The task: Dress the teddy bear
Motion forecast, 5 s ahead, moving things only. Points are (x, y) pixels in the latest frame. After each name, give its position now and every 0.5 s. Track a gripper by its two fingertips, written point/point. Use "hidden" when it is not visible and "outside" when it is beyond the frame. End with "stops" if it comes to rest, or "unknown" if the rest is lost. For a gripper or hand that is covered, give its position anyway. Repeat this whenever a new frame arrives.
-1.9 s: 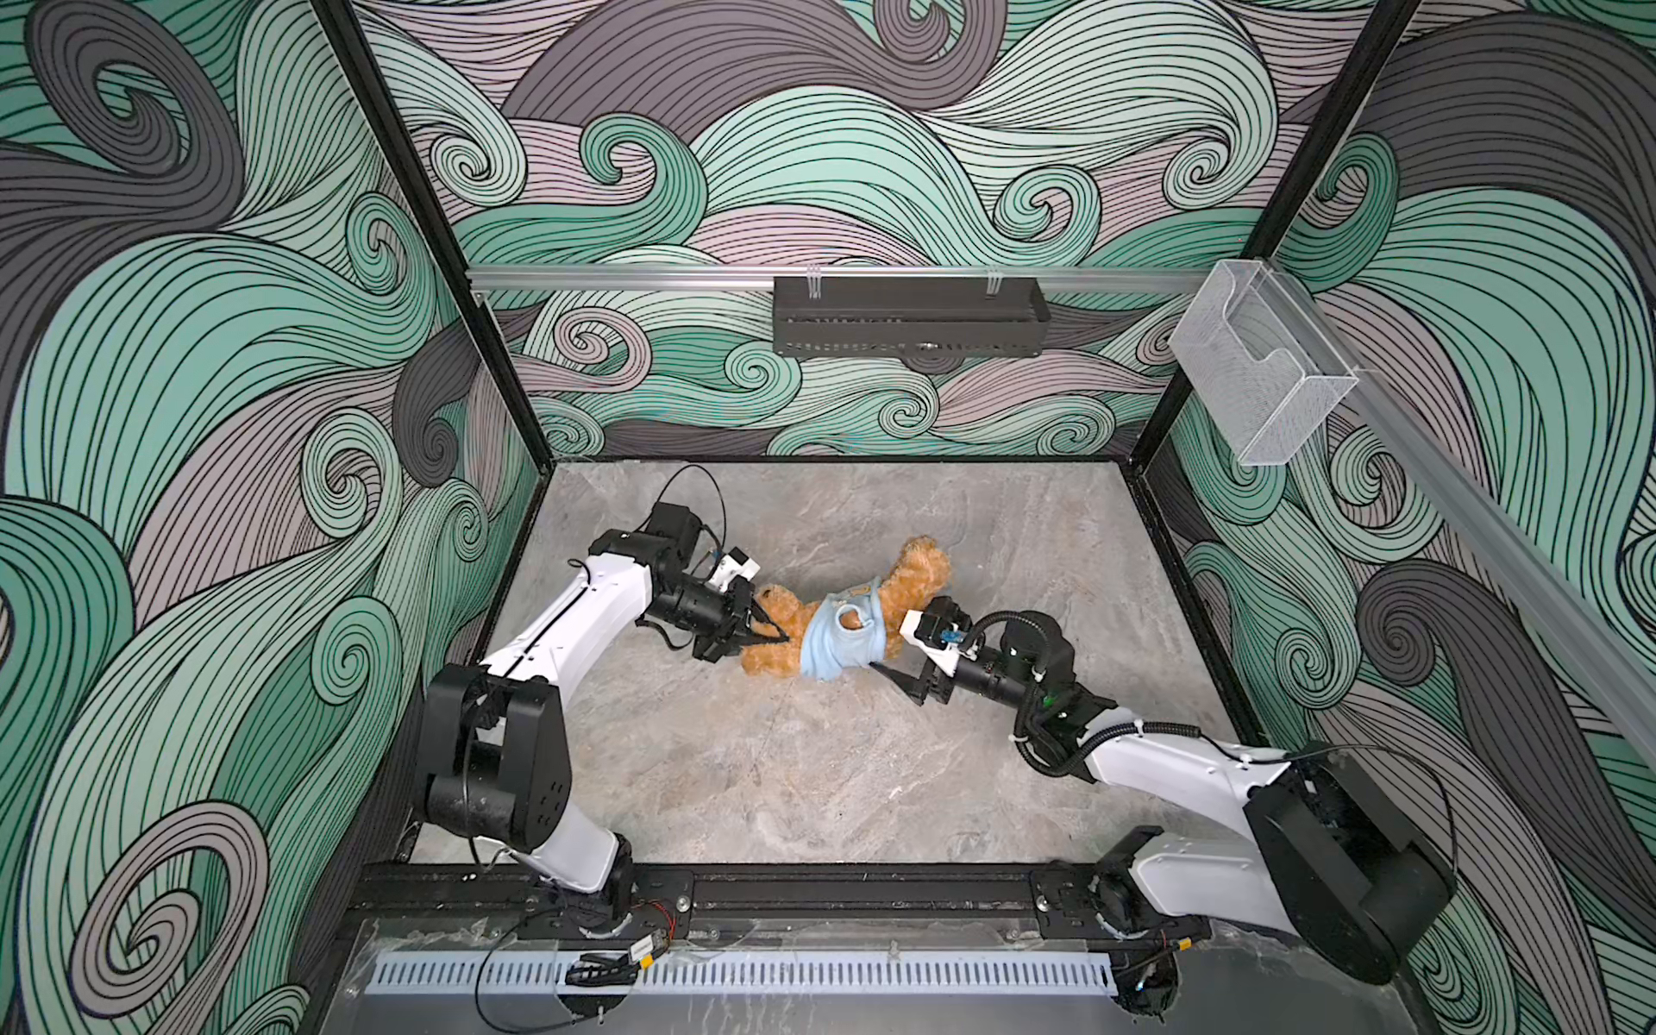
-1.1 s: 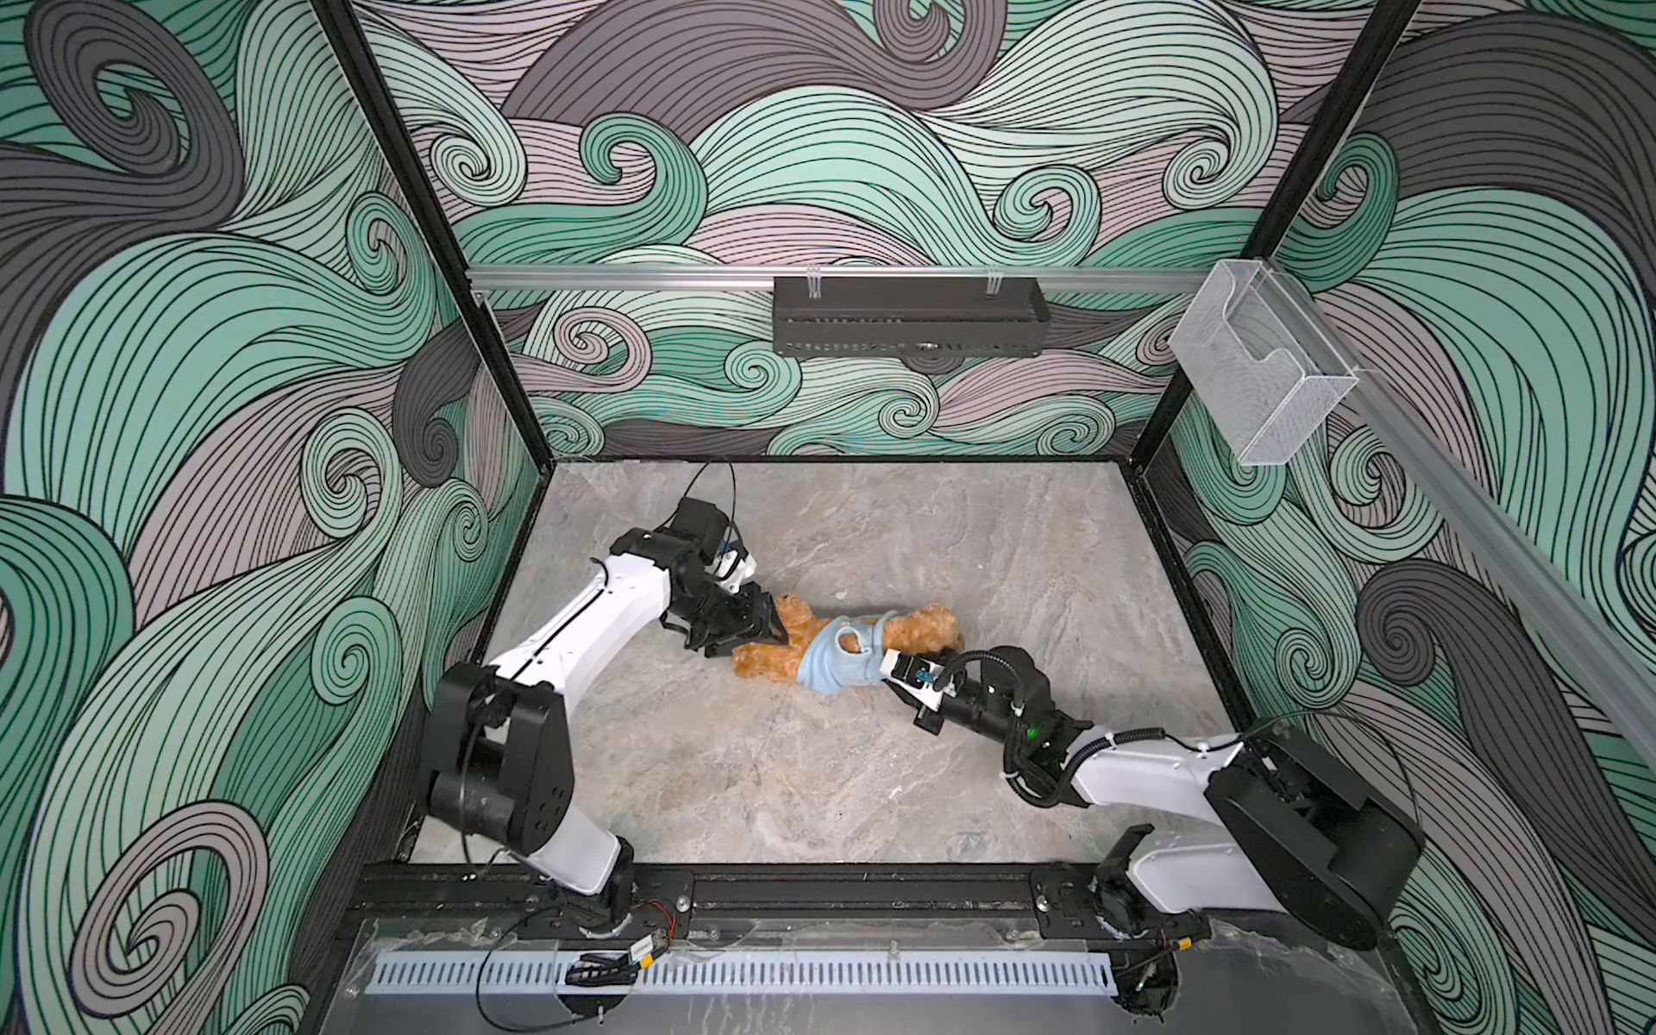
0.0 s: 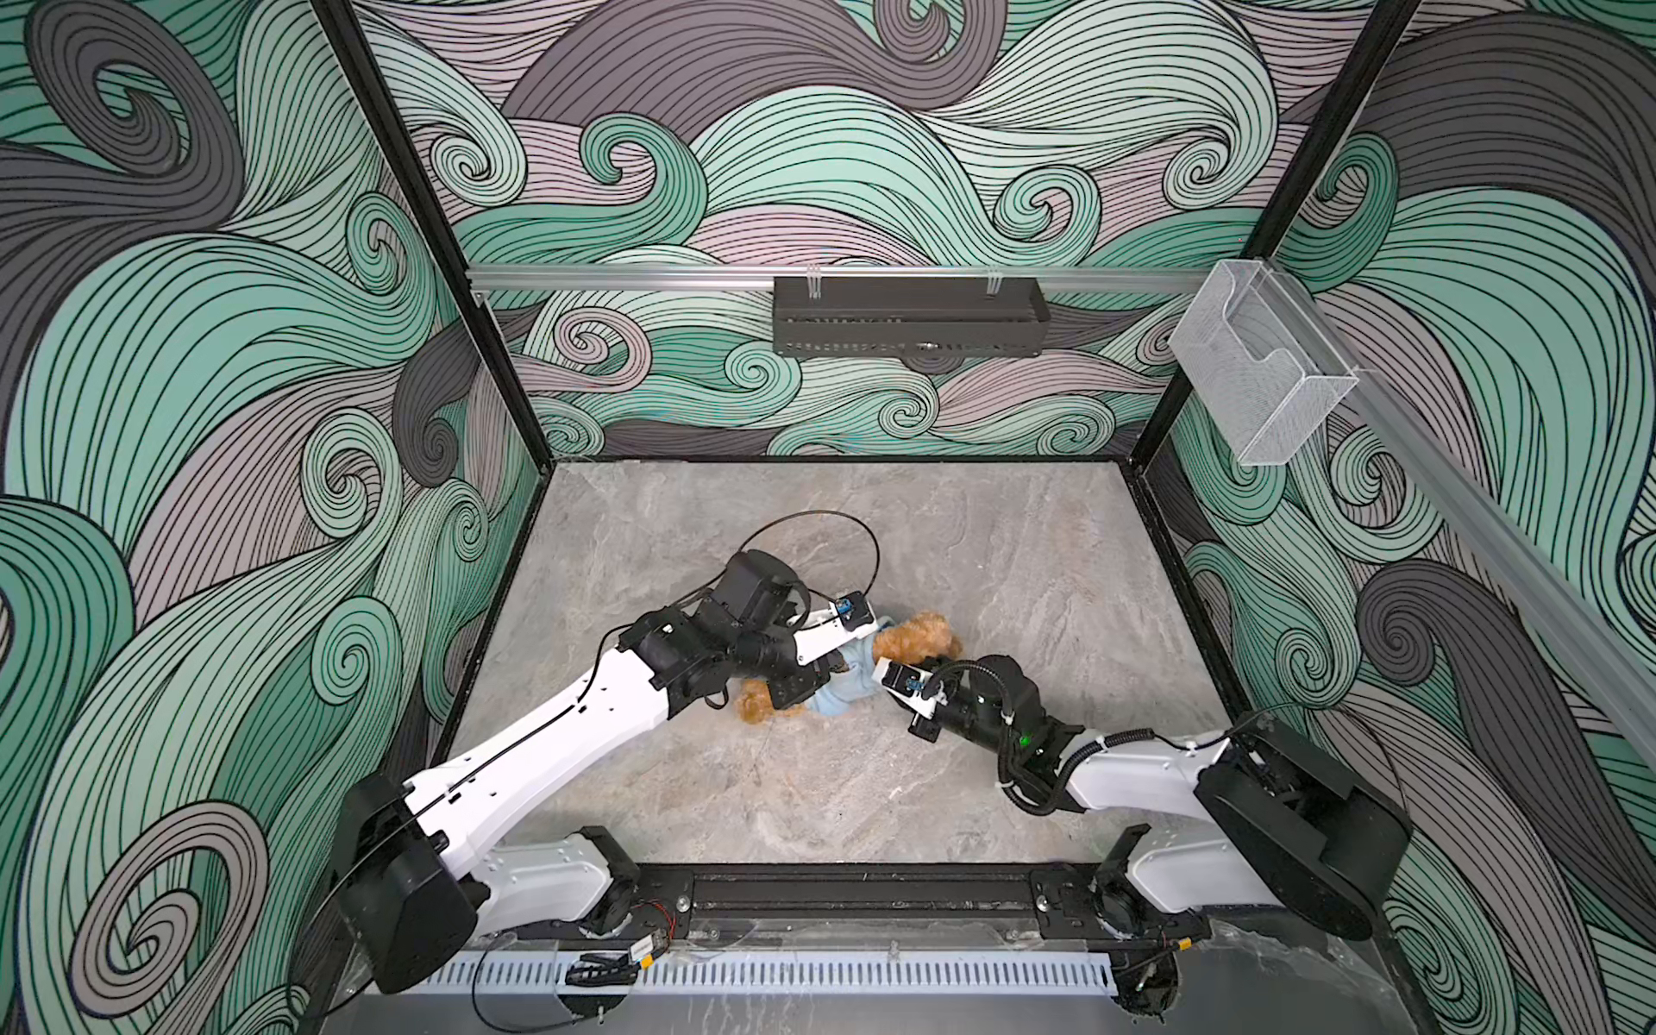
robot's right gripper: (874, 677)/(877, 669) (875, 677)/(878, 670) (876, 677)/(879, 670) (878, 678)/(881, 671) (883, 680)/(887, 673) (896, 679)/(929, 647) (886, 659)/(902, 645) (884, 655)/(885, 654) (899, 667)/(899, 667) (895, 661)/(899, 659) (858, 679)/(888, 643)

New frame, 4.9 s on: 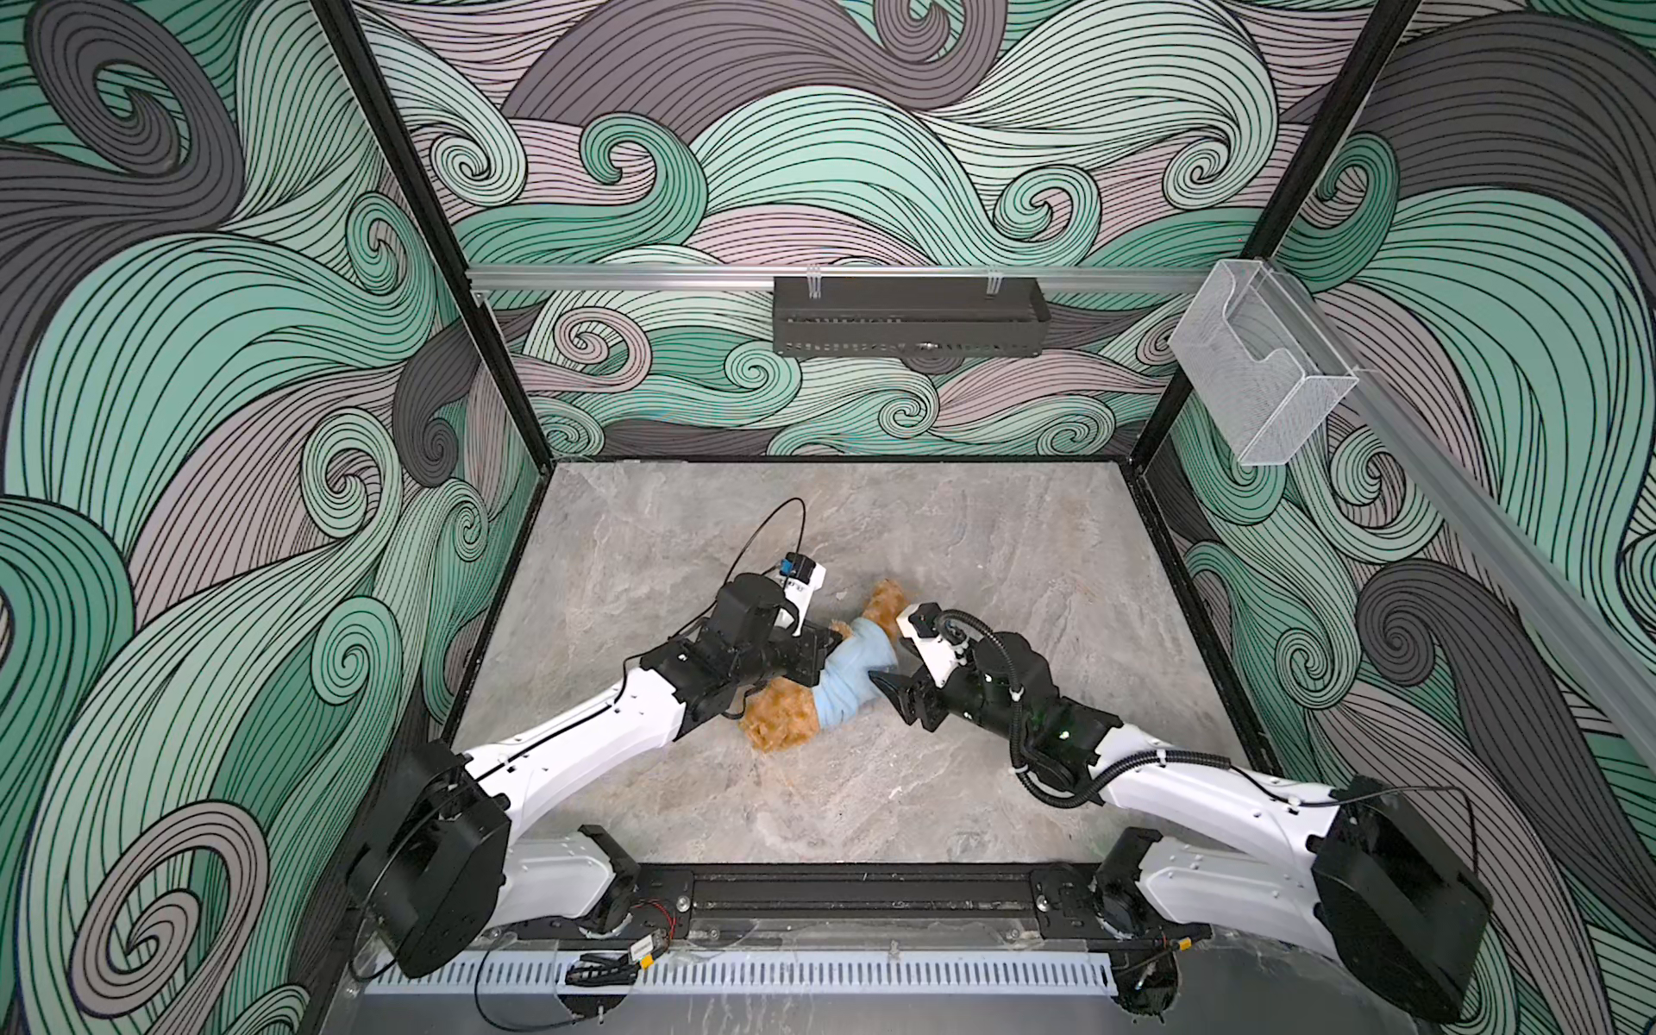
brown teddy bear: (828, 673) (825, 670) (823, 666) (823, 665) (832, 670) (837, 670) (834, 667) (832, 667) (832, 630) (853, 629) (858, 638)
light blue hoodie: (851, 670) (846, 675) (844, 673) (845, 669) (855, 668) (860, 668) (858, 670) (856, 669) (858, 629) stops
robot's left gripper: (837, 638)/(838, 639) (846, 645)/(847, 645) (834, 636)/(836, 636) (834, 632)/(836, 632) (845, 632)/(846, 632) (853, 633)/(855, 633) (842, 636)/(843, 636) (838, 638)/(839, 638) (835, 597)/(836, 597) (863, 641)/(874, 653) (833, 628)/(875, 658)
robot's right gripper: (870, 675)/(899, 644) (833, 665)/(850, 642) (835, 666)/(849, 652) (838, 672)/(865, 640) (828, 658)/(856, 623) (837, 647)/(854, 625) (836, 655)/(852, 637) (840, 664)/(865, 639) (853, 648)/(888, 613) (925, 593)/(972, 579) (887, 622)/(915, 611)

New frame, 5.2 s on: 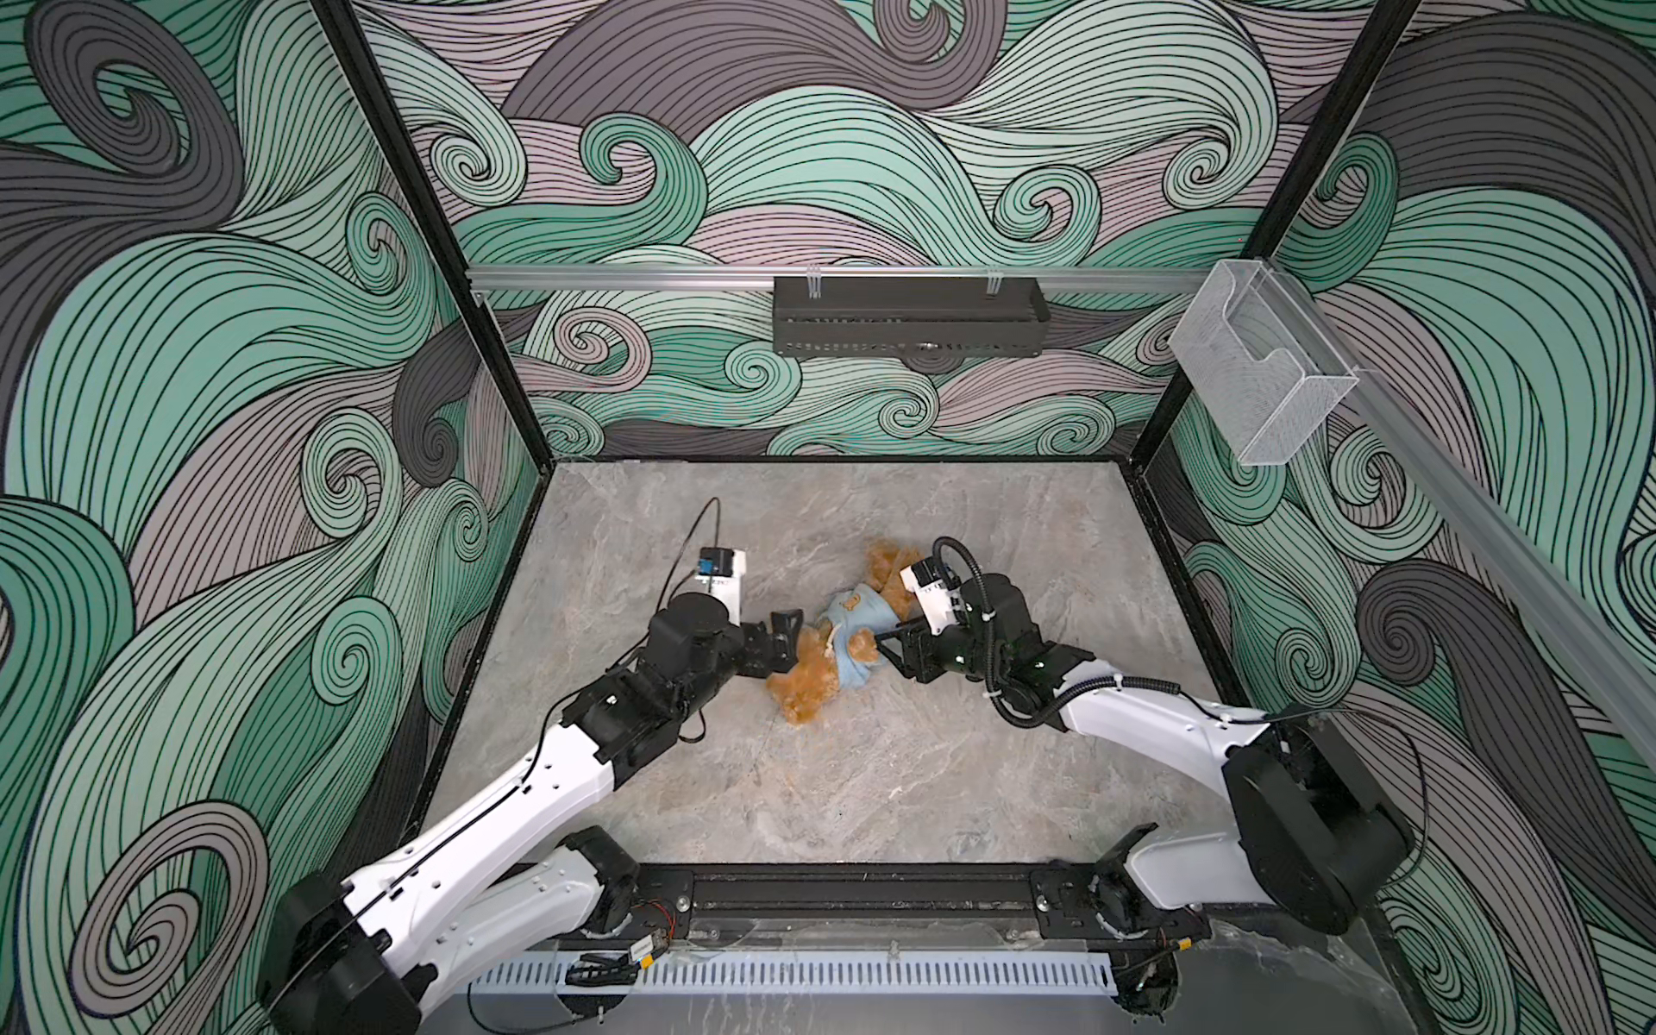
brown teddy bear: (851, 634) (845, 638) (875, 668) (874, 665) (867, 647) (857, 647) (849, 650) stops
robot's left gripper: (742, 609)/(800, 613) (723, 655)/(775, 627) (786, 687)/(834, 657) (828, 669)/(844, 661) (808, 619)/(818, 621) (800, 613)/(809, 617) (794, 617)/(804, 620) stops
robot's right gripper: (874, 640)/(897, 629) (848, 623)/(868, 610) (877, 704)/(889, 698) (872, 704)/(894, 691) (924, 600)/(975, 571) (891, 623)/(920, 588) (899, 658)/(924, 632) (896, 652)/(910, 636) (884, 647)/(894, 632) (901, 650)/(914, 635) (902, 652)/(918, 635)

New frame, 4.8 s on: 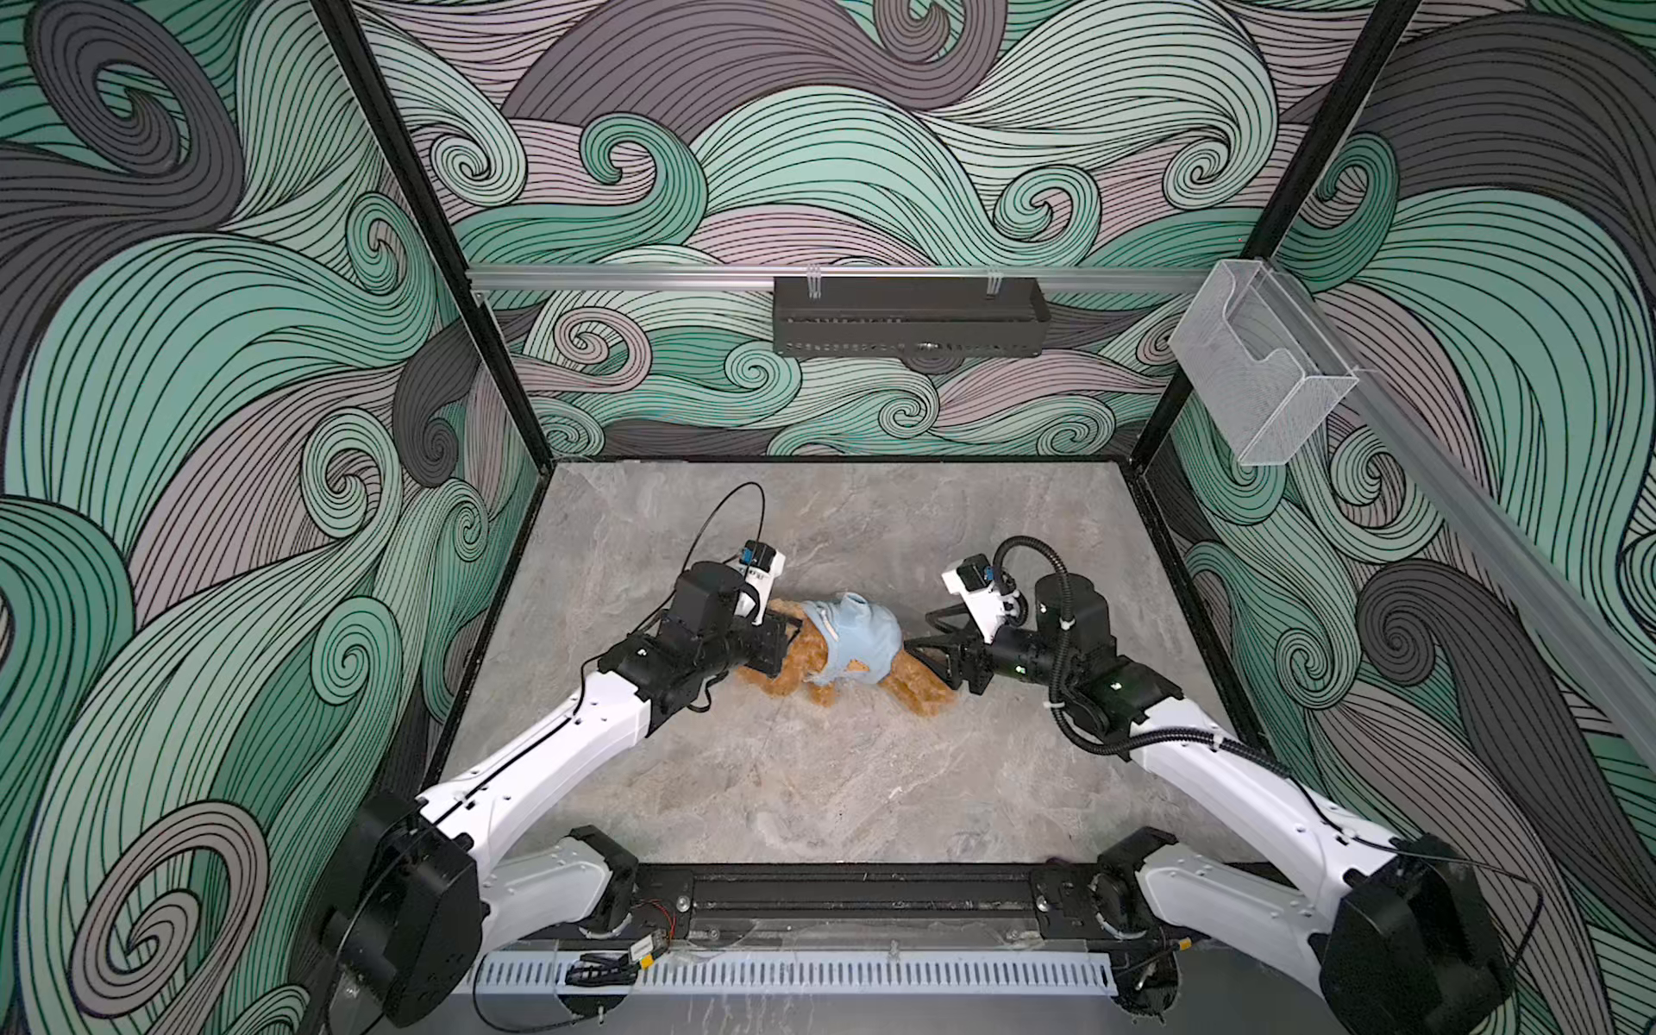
brown teddy bear: (844, 652) (834, 652) (830, 644) (837, 622) (841, 614) (846, 608) (846, 610) (839, 616) (828, 639) (820, 658) (805, 664)
light blue hoodie: (851, 637) (845, 640) (846, 637) (860, 622) (857, 613) (852, 610) (859, 605) (859, 611) (840, 636) (825, 659) (811, 663)
robot's left gripper: (790, 623)/(800, 626) (784, 630)/(794, 632) (735, 570)/(787, 577) (851, 647)/(880, 674) (854, 636)/(875, 658) (851, 625)/(860, 633) (851, 623)/(852, 624) (857, 637)/(858, 638) (864, 647)/(865, 647) (857, 658)/(858, 659) (815, 643)/(817, 644)
robot's right gripper: (905, 645)/(925, 620) (898, 663)/(901, 661) (892, 651)/(893, 651) (903, 638)/(905, 638) (902, 638)/(903, 639) (903, 640)/(903, 640) (900, 627)/(921, 623) (874, 637)/(904, 624) (857, 636)/(887, 621) (870, 606)/(879, 603) (882, 637)/(887, 636)

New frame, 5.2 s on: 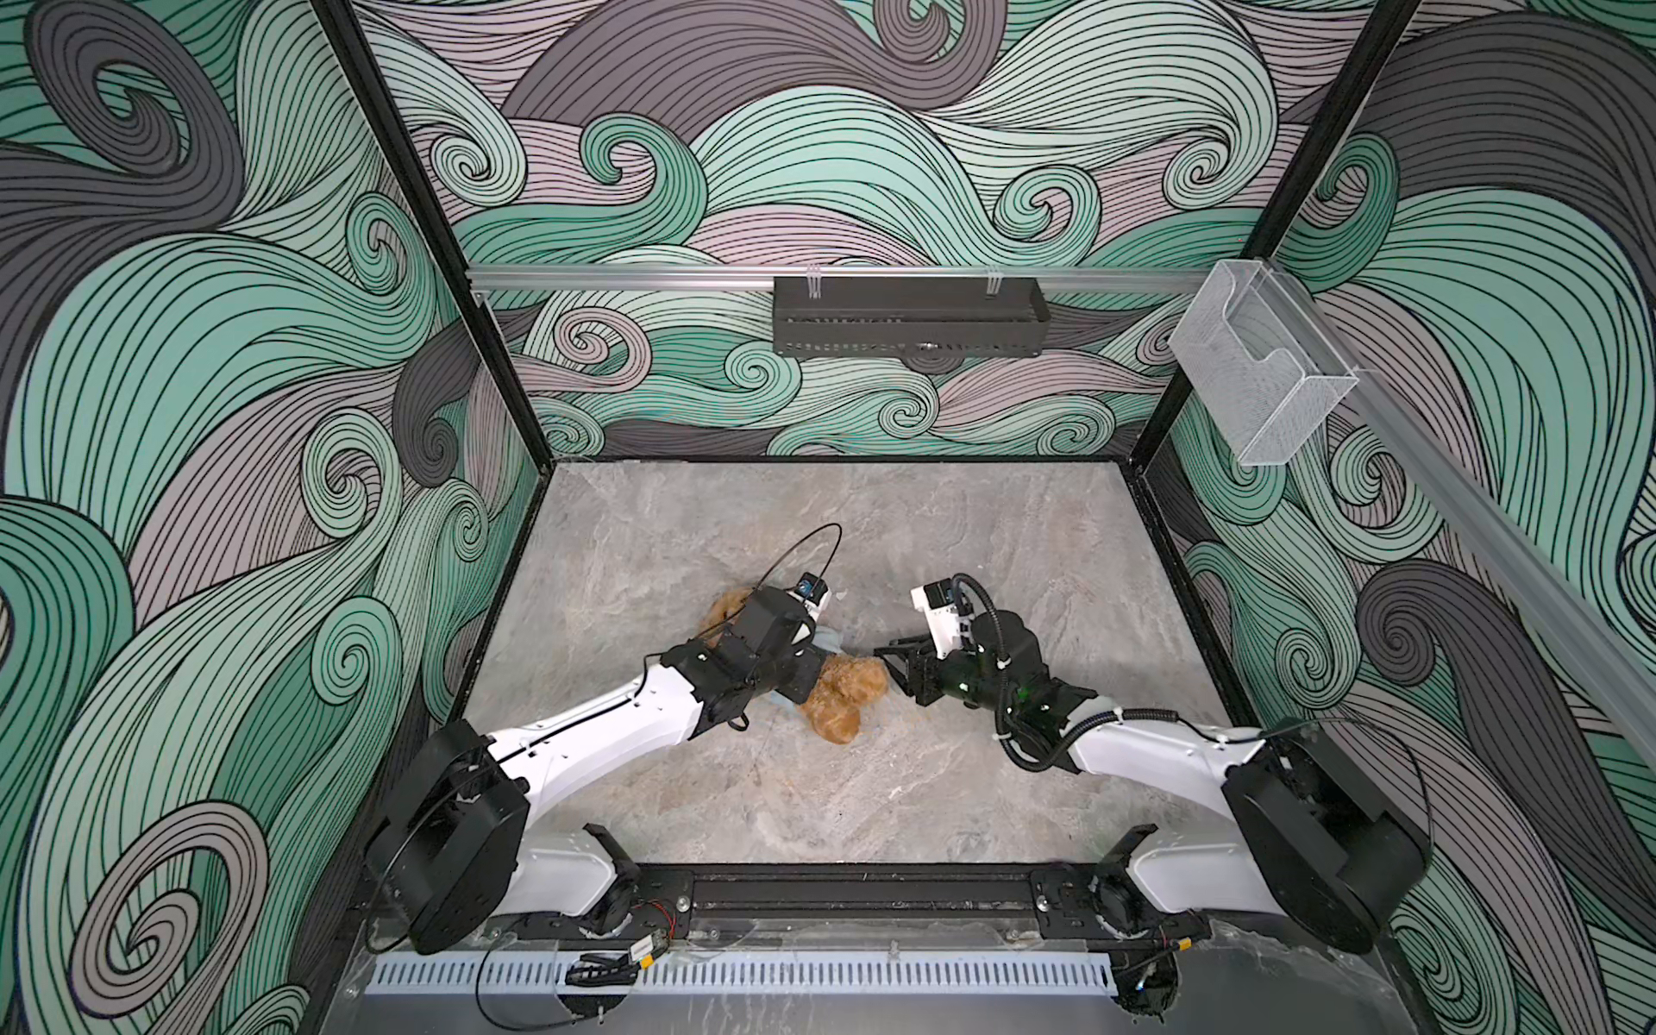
brown teddy bear: (794, 662) (794, 659) (794, 655) (797, 650) (804, 649) (810, 656) (816, 662) (819, 661) (824, 654) (831, 646) (837, 642)
light blue hoodie: (802, 657) (801, 656) (800, 653) (803, 647) (809, 645) (814, 647) (818, 649) (823, 647) (827, 642) (831, 636) (837, 631)
robot's left gripper: (809, 650)/(811, 651) (794, 659)/(814, 674) (797, 644)/(812, 655) (808, 634)/(810, 634) (817, 638)/(819, 639) (813, 642)/(815, 643) (827, 652)/(828, 653) (846, 660)/(847, 661) stops
robot's right gripper: (875, 653)/(889, 647) (866, 649)/(882, 642) (861, 647)/(882, 637) (840, 648)/(868, 624) (820, 642)/(845, 613) (818, 642)/(841, 623) (834, 639)/(856, 620) (827, 644)/(853, 627) (851, 626)/(870, 626) (860, 621)/(888, 624) (861, 620)/(883, 620)

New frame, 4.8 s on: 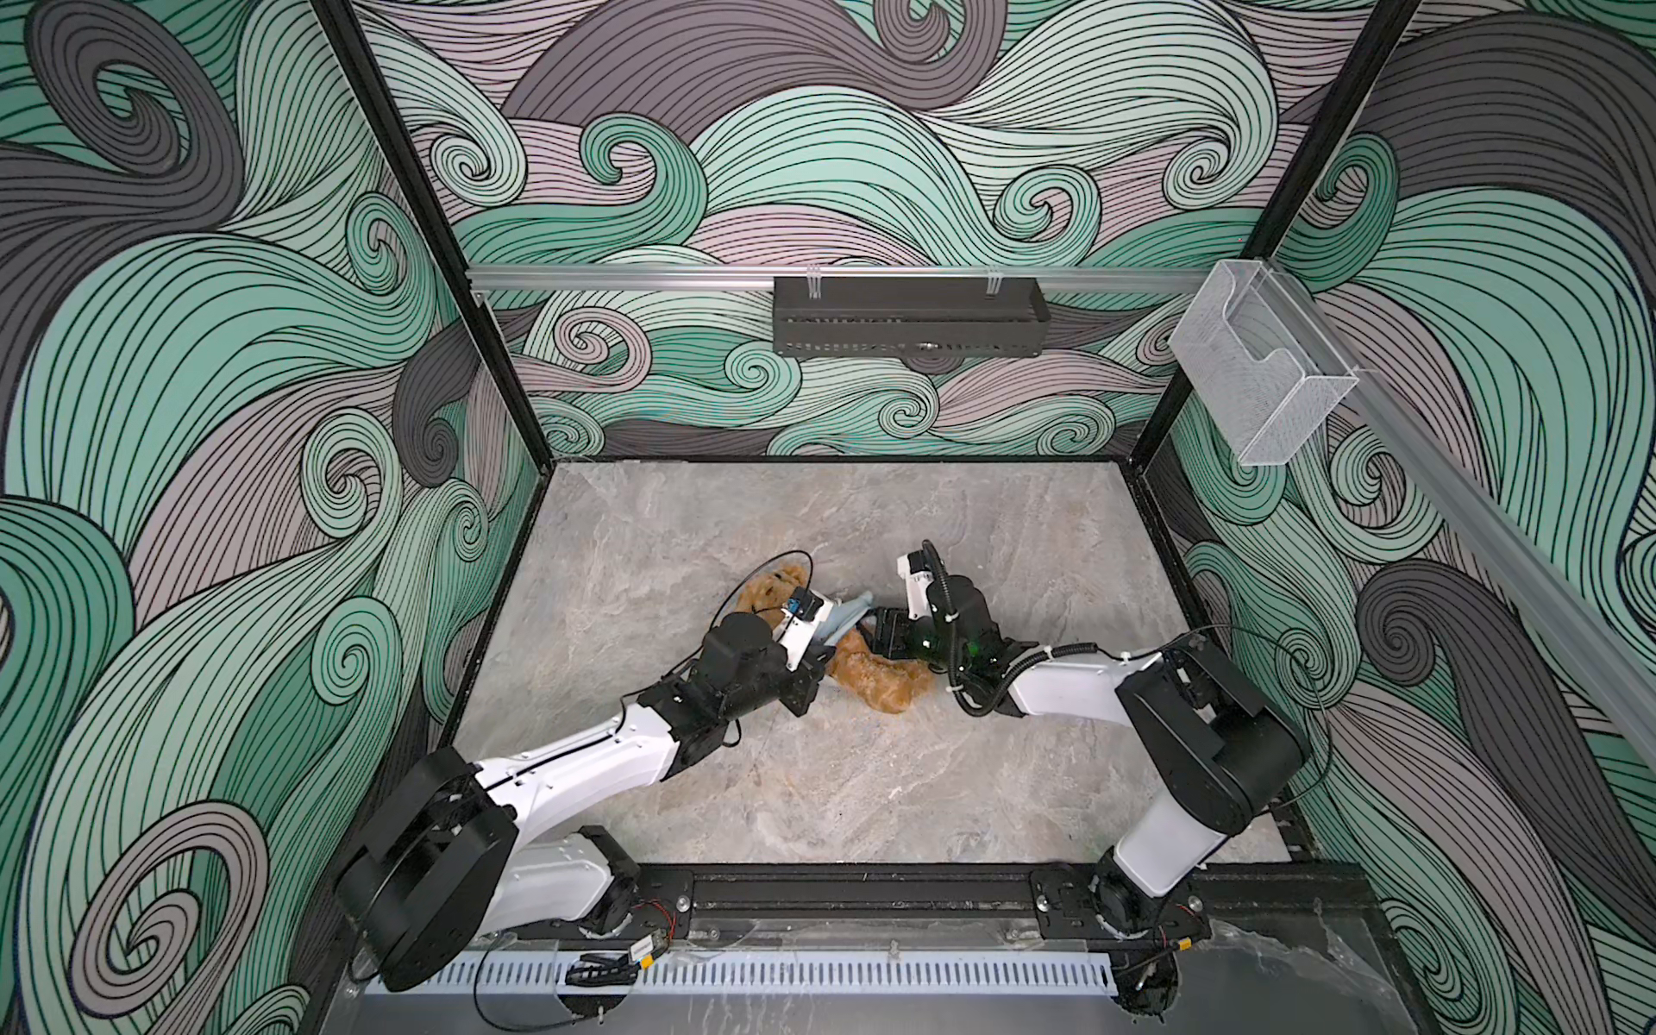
brown teddy bear: (831, 642) (845, 644) (854, 643) (870, 622) (883, 611) (859, 668) (857, 681) (855, 684) (852, 673) stops
light blue hoodie: (831, 631) (845, 631) (856, 628) (873, 608) (885, 595) (864, 639) (866, 652) (865, 657) (860, 650) stops
robot's left gripper: (834, 652)/(835, 653) (849, 672)/(850, 673) (853, 663)/(854, 665) (869, 681)/(874, 688) (836, 634)/(867, 666) (818, 578)/(855, 632) (848, 616)/(866, 661) (851, 627)/(856, 637) (837, 622)/(841, 630) (845, 630)/(848, 637) (841, 634)/(846, 646)
robot's right gripper: (860, 615)/(888, 616) (872, 617)/(888, 618) (881, 609)/(902, 614) (892, 591)/(898, 591) (904, 568)/(906, 566) (876, 623)/(877, 620) (871, 647)/(872, 643) (881, 652)/(891, 624) (874, 667)/(900, 603) (854, 669)/(877, 612) (863, 647)/(869, 634)

